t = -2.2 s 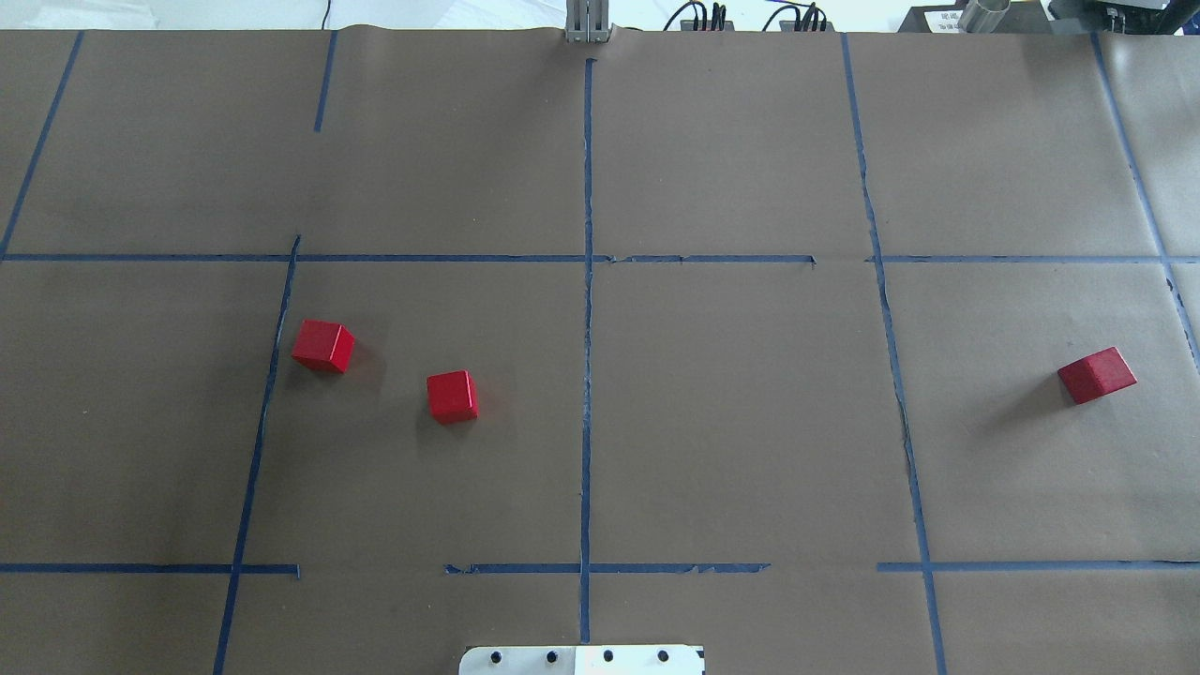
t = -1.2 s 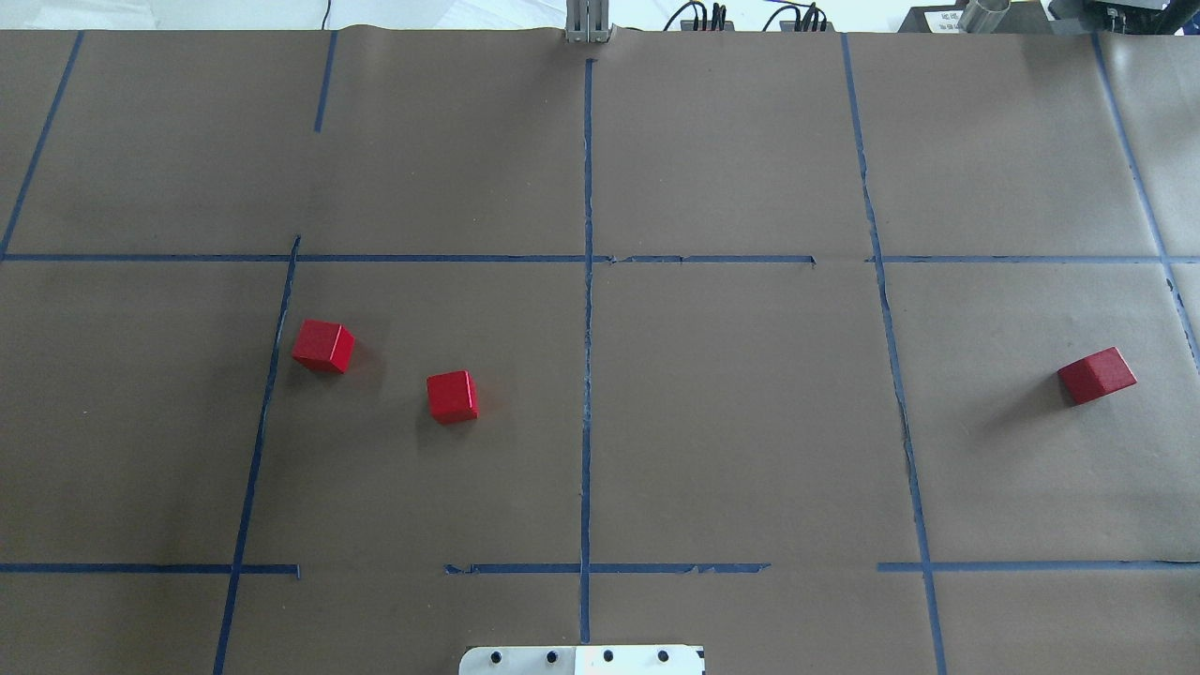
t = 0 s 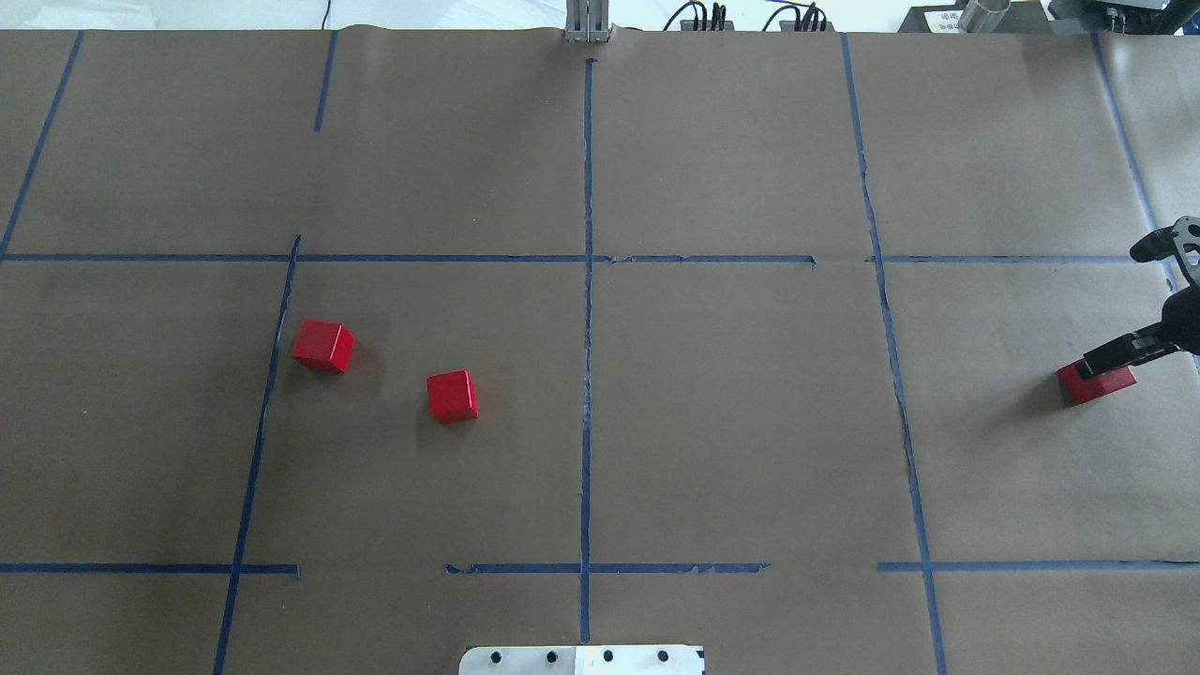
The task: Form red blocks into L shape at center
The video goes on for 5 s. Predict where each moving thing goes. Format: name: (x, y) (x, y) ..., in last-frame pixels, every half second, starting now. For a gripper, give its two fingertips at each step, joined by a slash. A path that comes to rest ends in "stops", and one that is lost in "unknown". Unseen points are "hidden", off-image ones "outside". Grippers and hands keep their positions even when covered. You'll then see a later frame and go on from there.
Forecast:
red block: (1097, 375) (1097, 375) (1097, 375) (1072, 344) (950, 314) (790, 322) (635, 346) (612, 366) (594, 385) (587, 392) (587, 392)
robot's right gripper: (1076, 375)/(1134, 357) (1071, 396)/(1129, 378) (1067, 398)/(1106, 385) (1049, 376)/(1083, 364) (933, 325)/(975, 317) (732, 332)/(776, 330) (608, 360)/(651, 360) (564, 389)/(605, 390) (561, 406)/(602, 407) (561, 409)/(605, 410) (543, 398)/(612, 400)

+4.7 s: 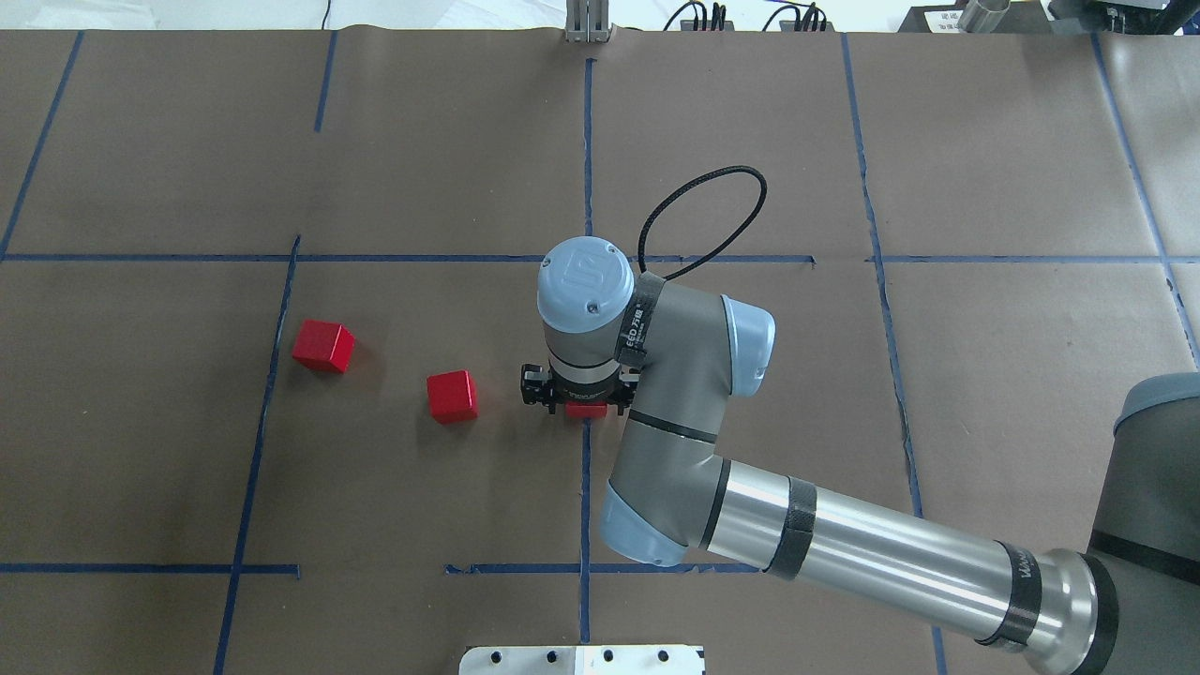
robot's left gripper: outside outside outside outside outside outside (44, 243)/(111, 259) (239, 314)/(313, 312) (372, 393)/(445, 374) (407, 412)/(477, 392) (412, 414)/(481, 395)
robot's right gripper: (557, 409)/(608, 410) (542, 371)/(614, 374) (626, 251)/(702, 256) (843, 178)/(916, 175) (1086, 192)/(1149, 173) outside outside stops

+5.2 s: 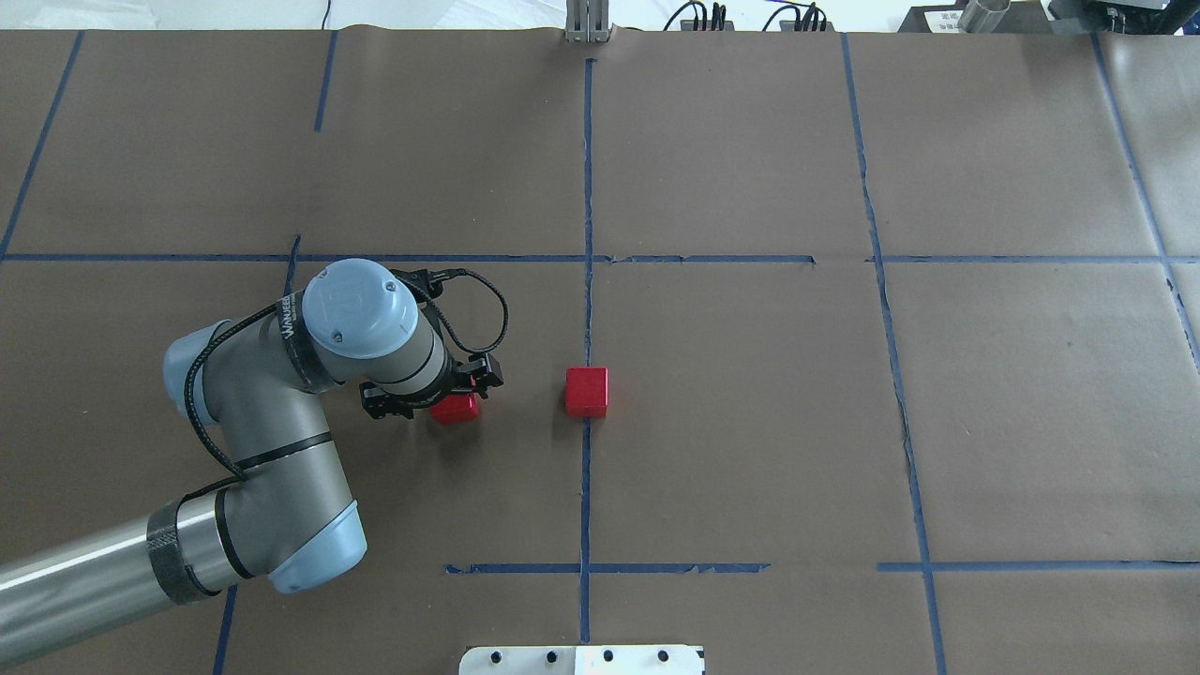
red block: (452, 396) (459, 379) (466, 362) (520, 323) (563, 308) (577, 320) (580, 329) (582, 339) (584, 346) stops
robot's left gripper: (415, 414)/(481, 397) (430, 408)/(472, 399) (441, 379)/(481, 372) (503, 333)/(543, 328) (548, 315)/(588, 311) (559, 326)/(598, 323) (562, 337)/(601, 334) (565, 347)/(604, 345) (566, 352)/(606, 350) (570, 360)/(609, 358) (570, 361)/(609, 359)

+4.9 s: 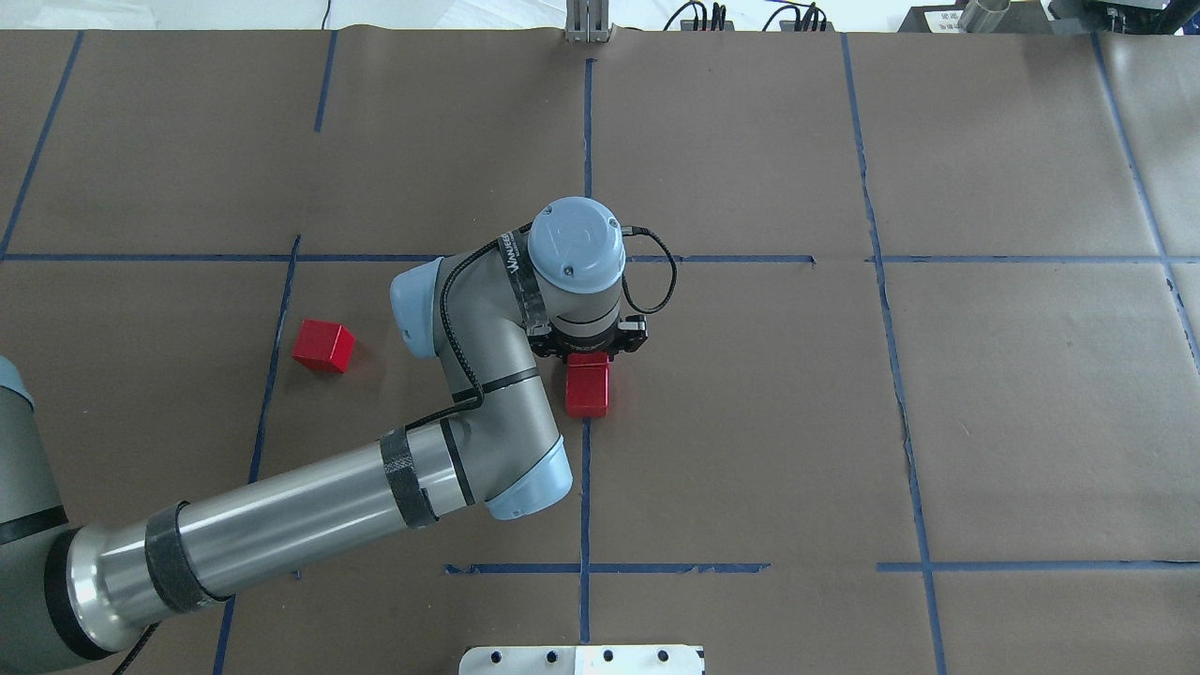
robot's left gripper: (570, 361)/(609, 359) (569, 361)/(608, 359) (568, 362)/(608, 360) (569, 362)/(608, 360) (568, 362)/(609, 360) (555, 356)/(622, 352) (508, 310)/(583, 308) (358, 273)/(432, 283) (289, 285)/(358, 298) (289, 307)/(357, 318) (294, 326)/(362, 336)

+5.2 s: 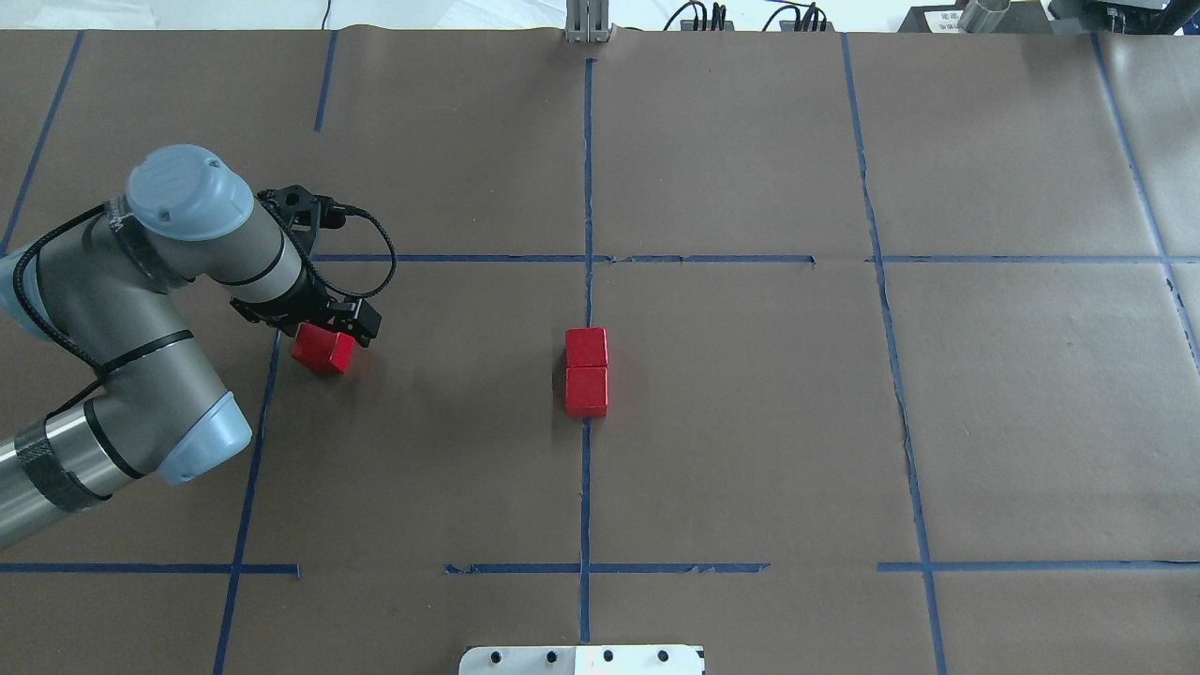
red block: (322, 347) (322, 347) (322, 348) (335, 345) (375, 333) (415, 321) (469, 342) (514, 349) (538, 353) stops
robot's left gripper: (298, 334)/(365, 343) (301, 342)/(367, 351) (306, 348)/(361, 356) (312, 350)/(356, 356) (340, 335)/(381, 336) (388, 328)/(426, 306) (458, 367)/(473, 328) (516, 376)/(518, 337) (541, 382)/(542, 343) stops

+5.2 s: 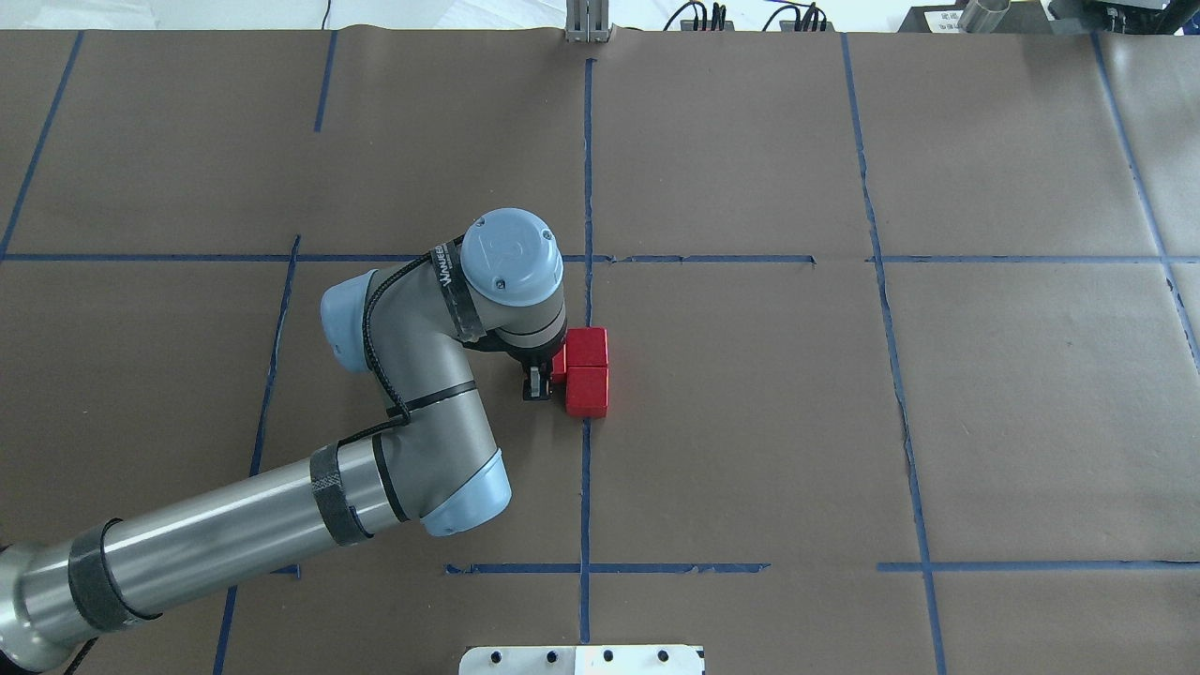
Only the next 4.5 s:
robot's left gripper: (544, 387)/(544, 348) (545, 386)/(546, 347) (545, 385)/(546, 347) (546, 385)/(547, 346) (543, 389)/(547, 334) (531, 388)/(543, 320) (453, 390)/(499, 326) (309, 351)/(386, 321) (120, 262)/(204, 262) outside

